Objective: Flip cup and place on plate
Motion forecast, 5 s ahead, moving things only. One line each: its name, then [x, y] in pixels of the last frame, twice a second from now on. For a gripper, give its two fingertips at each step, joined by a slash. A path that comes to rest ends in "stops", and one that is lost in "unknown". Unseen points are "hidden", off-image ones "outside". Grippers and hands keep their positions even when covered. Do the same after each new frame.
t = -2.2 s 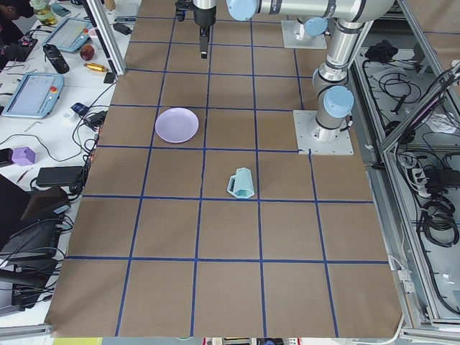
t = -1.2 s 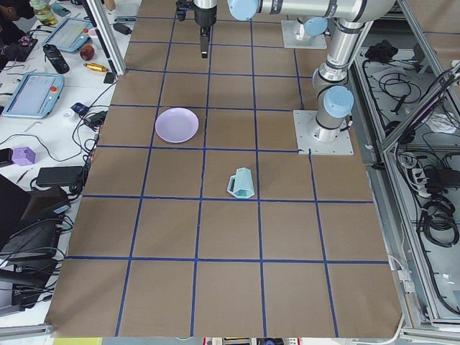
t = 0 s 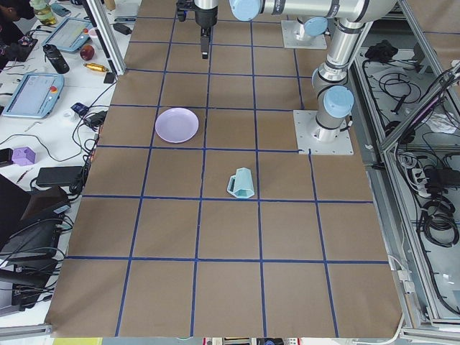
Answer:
black two-finger gripper: [205, 59]/[206, 55] [205, 78]/[206, 73] [210, 107]/[209, 102] [217, 137]/[213, 132] [228, 165]/[226, 159] [236, 182]/[235, 175] [242, 190]/[241, 182] [244, 193]/[243, 185] stops

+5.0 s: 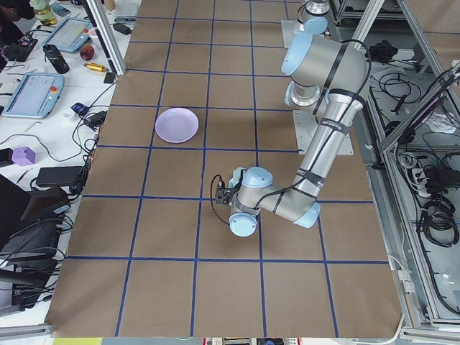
light blue faceted cup: [242, 182] [229, 163] [216, 145] [202, 131] [187, 123] [172, 114] [171, 116] [173, 118] [175, 120] stops
black two-finger gripper: [244, 192]/[244, 186] [230, 171]/[231, 165] [215, 150]/[218, 143] [201, 134]/[205, 128] [186, 124]/[191, 118] [172, 114]/[177, 109] [171, 115]/[175, 109] [172, 117]/[177, 111] [174, 119]/[179, 114] [179, 109]/[187, 100] [184, 99]/[194, 86]

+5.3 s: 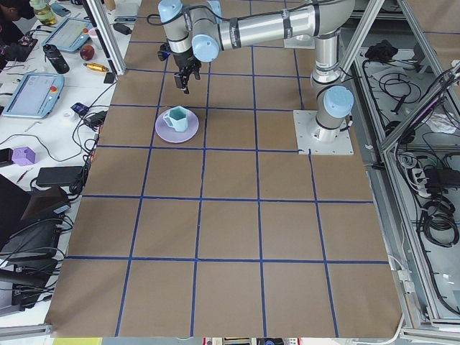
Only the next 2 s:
black two-finger gripper: [187, 93]/[198, 79] [197, 76]/[203, 67] [206, 62]/[208, 58] [211, 56]/[212, 51] [214, 52]/[214, 47]

